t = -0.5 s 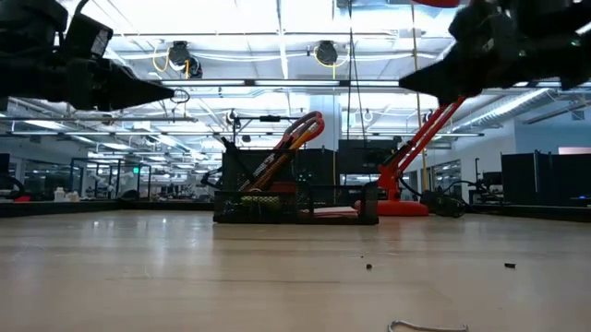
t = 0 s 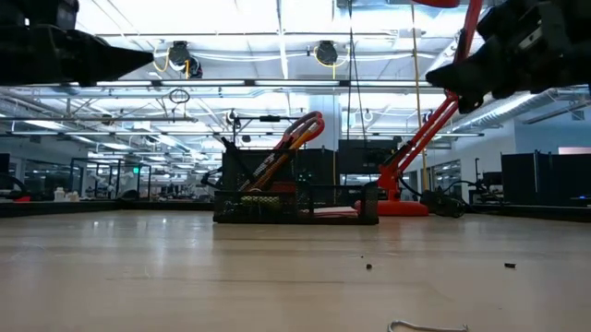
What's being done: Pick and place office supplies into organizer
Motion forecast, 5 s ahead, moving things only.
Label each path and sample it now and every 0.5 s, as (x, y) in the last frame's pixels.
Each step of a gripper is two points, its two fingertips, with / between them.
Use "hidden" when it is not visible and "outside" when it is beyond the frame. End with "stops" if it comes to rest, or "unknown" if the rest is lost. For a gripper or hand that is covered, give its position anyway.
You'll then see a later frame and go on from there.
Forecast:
robot's left gripper: (154, 58)/(154, 58) (137, 55)/(136, 55) (128, 30)/(128, 30) (133, 45)/(133, 45) (139, 63)/(139, 63) (142, 78)/(142, 77) stops
robot's right gripper: (426, 76)/(426, 76) (446, 64)/(446, 64) (452, 58)/(452, 58) (456, 64)/(456, 64) stops

